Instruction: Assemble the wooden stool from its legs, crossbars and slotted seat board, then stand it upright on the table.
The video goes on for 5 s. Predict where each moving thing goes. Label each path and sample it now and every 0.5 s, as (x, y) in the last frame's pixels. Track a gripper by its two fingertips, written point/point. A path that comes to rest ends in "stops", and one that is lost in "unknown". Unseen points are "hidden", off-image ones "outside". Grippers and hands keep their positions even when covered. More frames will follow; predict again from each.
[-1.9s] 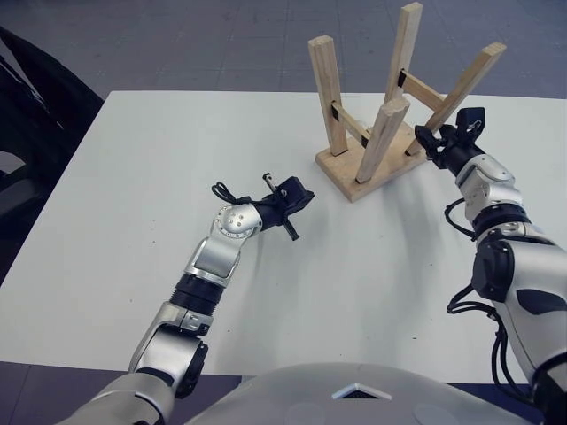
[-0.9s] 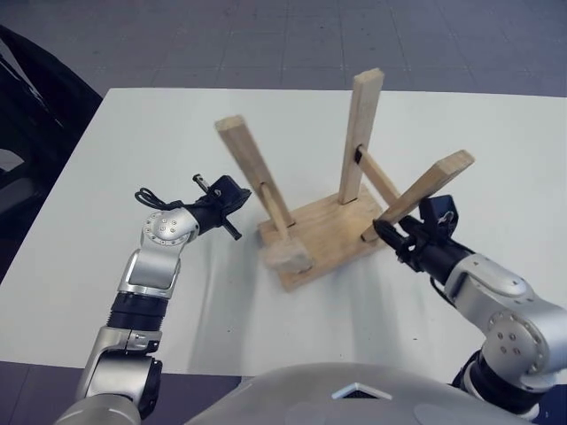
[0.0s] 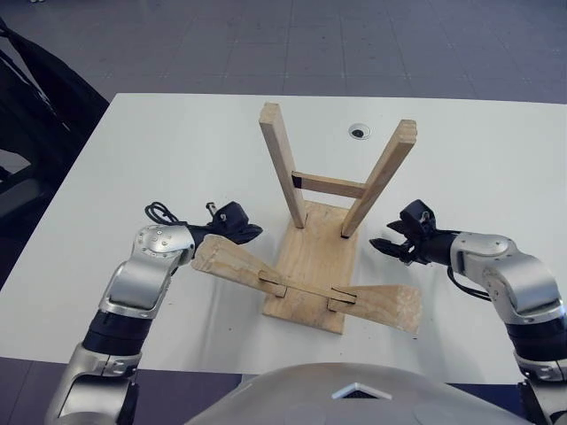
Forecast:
wooden stool: (312, 237) (312, 234) (316, 217) (321, 201) (324, 188) (312, 186) (301, 189) (295, 208) stops
left gripper: (258, 227)/(263, 230) (290, 205)/(294, 209) (273, 209)/(278, 213) (257, 213)/(261, 217) (233, 183)/(237, 186) (239, 206)/(243, 209) (238, 227)/(242, 231) (225, 235)/(228, 240) (217, 229)/(221, 234) (203, 228)/(210, 247) (213, 226)/(219, 249)
right gripper: (369, 241)/(386, 225) (358, 243)/(372, 225) (358, 244)/(372, 226) (358, 245)/(372, 227) (360, 247)/(375, 230) (359, 216)/(371, 194) (358, 203)/(370, 175) (356, 258)/(370, 220) (345, 273)/(358, 240) (377, 249)/(382, 217) (383, 245)/(387, 212)

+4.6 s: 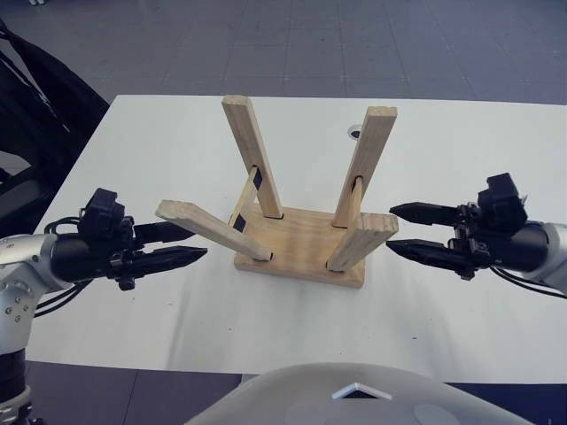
wooden stool: (294, 209) (298, 210) (302, 211) (307, 212) (304, 215) (303, 244) (294, 217) (291, 212) stops
left gripper: (200, 228)/(208, 251) (216, 226)/(222, 249) (232, 223)/(235, 247) (248, 220)/(249, 245) (236, 225)/(235, 249) (215, 205)/(222, 218) (275, 172)/(273, 151) (211, 167)/(208, 153) (210, 255)/(218, 283) (222, 246)/(233, 282) (218, 249)/(226, 274)
right gripper: (385, 243)/(389, 210) (382, 246)/(387, 213) (379, 249)/(385, 216) (376, 252)/(383, 219) (373, 252)/(380, 228) (386, 211)/(392, 198) (340, 160)/(342, 176) (374, 164)/(374, 172) (386, 272)/(389, 252) (367, 277)/(370, 250) (362, 272)/(367, 249)

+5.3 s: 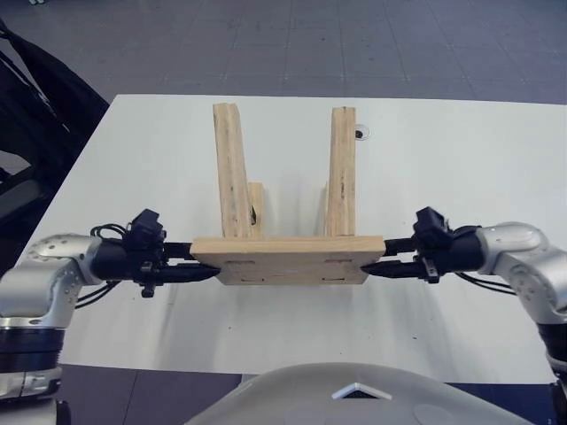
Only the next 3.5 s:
wooden stool: (289, 214) (279, 131) (297, 77) (297, 77) (296, 78) (289, 81) (283, 84) (279, 86)
left gripper: (215, 251)/(221, 270) (177, 124)/(173, 106) (193, 73)/(188, 52) (156, 59)/(168, 52) (222, 121)/(254, 121) (224, 132)/(255, 133) (226, 143)/(257, 146) (228, 150)/(258, 153)
right gripper: (360, 268)/(365, 249) (375, 112)/(372, 129) (375, 27)/(374, 58) outside (345, 13)/(368, 11) (366, 71)/(391, 69) (387, 129)/(415, 126) (400, 164)/(429, 160)

